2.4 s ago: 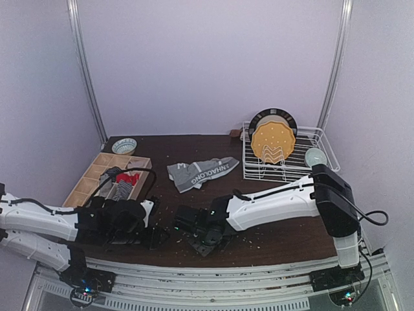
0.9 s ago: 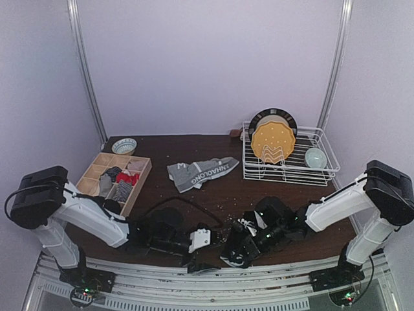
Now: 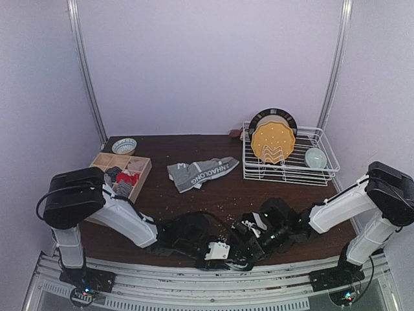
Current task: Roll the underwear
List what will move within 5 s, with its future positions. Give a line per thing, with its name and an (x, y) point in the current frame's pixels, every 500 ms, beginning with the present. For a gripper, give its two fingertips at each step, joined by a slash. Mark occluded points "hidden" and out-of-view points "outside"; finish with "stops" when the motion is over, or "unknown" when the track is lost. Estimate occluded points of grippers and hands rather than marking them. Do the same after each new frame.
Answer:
left gripper: (234, 267)/(235, 255) (239, 264)/(241, 255) (236, 267)/(241, 256) (230, 271)/(241, 257) (230, 268)/(240, 253) (231, 263)/(240, 249) (232, 259)/(240, 246) (230, 258)/(239, 245) (221, 257)/(232, 242) (237, 271)/(248, 249) (241, 264)/(251, 246)
right gripper: (240, 256)/(245, 259) (243, 256)/(248, 259) (241, 241)/(246, 248) (241, 245)/(246, 251) (241, 249)/(246, 256) (244, 253)/(249, 262) (246, 256)/(251, 266) (243, 255)/(249, 262) (246, 255)/(249, 262) (248, 248)/(250, 256) (249, 248)/(250, 256)

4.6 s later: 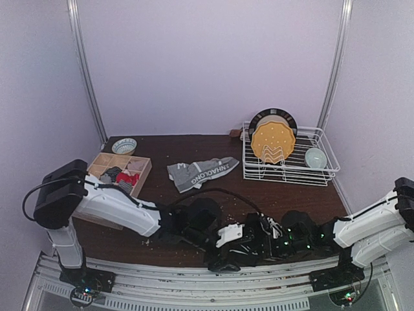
left gripper: (240, 270)/(250, 247) (242, 262)/(251, 246) (241, 256)/(249, 244) (237, 253)/(244, 243) (232, 251)/(240, 242) (230, 249)/(237, 241) (225, 247)/(232, 239) (216, 244)/(218, 238) (225, 248)/(221, 243) (238, 256)/(239, 244) (239, 259)/(244, 245)
right gripper: (248, 248)/(250, 256) (249, 248)/(250, 256) (247, 249)/(249, 257) (240, 252)/(245, 261) (234, 254)/(242, 265) (232, 257)/(240, 268) (235, 256)/(242, 267) (242, 254)/(248, 262) (248, 255)/(252, 259) stops

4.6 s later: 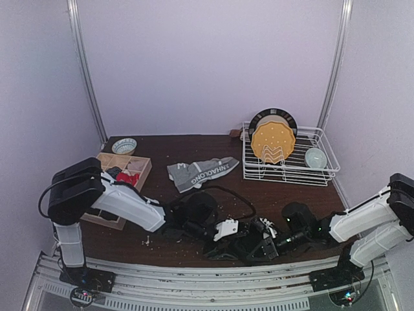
black underwear with white trim: (250, 245) (248, 247) (247, 249) (245, 251) stops
left gripper: (240, 258)/(244, 244) (238, 259)/(243, 246) (237, 260)/(243, 249) (235, 261)/(243, 251) (233, 259)/(240, 250) (230, 257)/(238, 248) (227, 255)/(236, 246) (219, 244)/(225, 238) (222, 243)/(225, 238) (226, 260)/(234, 247) (229, 273)/(236, 253)
right gripper: (247, 256)/(251, 260) (249, 255)/(252, 260) (251, 254)/(254, 260) (252, 253)/(255, 260) (250, 256)/(254, 263) (249, 259)/(253, 266) (247, 262)/(252, 269) (250, 262)/(254, 268) (251, 261)/(253, 267) (248, 259)/(250, 265) (247, 258)/(249, 264)

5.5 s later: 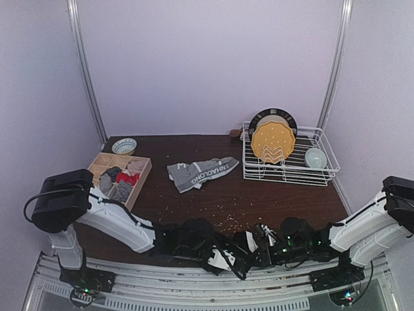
black underwear with white trim: (242, 251) (242, 251) (243, 251) (243, 252) (242, 253) (239, 252) (238, 249) (238, 247) (237, 246) (237, 244) (237, 242)
left gripper: (234, 270)/(239, 253) (240, 266)/(241, 253) (242, 263)/(245, 251) (238, 261)/(245, 250) (232, 261)/(240, 251) (229, 260)/(237, 251) (228, 256)/(236, 248) (229, 254)/(237, 245) (223, 250)/(230, 241) (212, 247)/(219, 240) (213, 245)/(218, 239)
right gripper: (245, 258)/(247, 264) (246, 258)/(248, 264) (255, 247)/(257, 254) (257, 252)/(260, 259) (255, 248)/(260, 259) (252, 250)/(256, 259) (242, 256)/(250, 264) (235, 256)/(244, 264) (235, 254)/(241, 261) (238, 251)/(241, 257) (240, 247)/(242, 253)

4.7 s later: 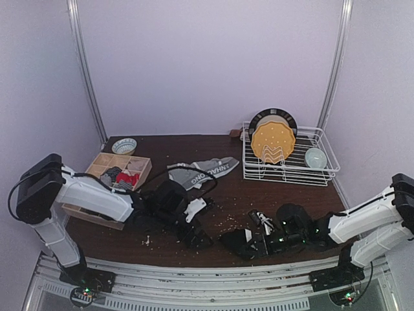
black underwear with white trim: (237, 243) (236, 242) (236, 241) (235, 240) (235, 240) (237, 239) (236, 238) (227, 236) (219, 238) (213, 238) (210, 238)
left gripper: (207, 247)/(213, 242) (220, 243)/(224, 235) (231, 243)/(233, 234) (227, 248)/(229, 239) (228, 251)/(230, 241) (239, 244)/(241, 234) (238, 239)/(240, 230) (227, 238)/(230, 228) (215, 239)/(221, 231) (209, 239)/(216, 232) (207, 238)/(214, 232)
right gripper: (241, 248)/(243, 255) (239, 245)/(241, 251) (238, 243)/(241, 249) (239, 241)/(241, 248) (240, 241)/(242, 247) (241, 241)/(243, 247) (239, 242)/(241, 247) (235, 241)/(237, 246) (226, 241)/(228, 248) (209, 243)/(212, 252) (204, 243)/(208, 251)

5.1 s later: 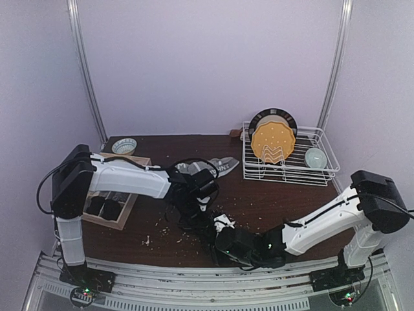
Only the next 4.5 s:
black underwear with white trim: (210, 238) (208, 240) (206, 241) (205, 240) (206, 239) (207, 239) (185, 218) (155, 191) (125, 164) (116, 156)
left gripper: (207, 238)/(214, 232) (204, 239)/(211, 232) (201, 239)/(208, 232) (202, 239)/(207, 231) (203, 240)/(208, 231) (205, 240)/(209, 231) (183, 220)/(187, 212) (153, 193)/(158, 187) (123, 165)/(129, 161) (114, 157)/(120, 154)
right gripper: (204, 243)/(208, 251) (202, 243)/(206, 251) (203, 243)/(205, 251) (205, 243)/(207, 250) (206, 243)/(208, 250) (206, 243)/(208, 250) (210, 242)/(212, 248) (214, 240)/(217, 246) (218, 238)/(222, 243) (222, 231)/(226, 236)

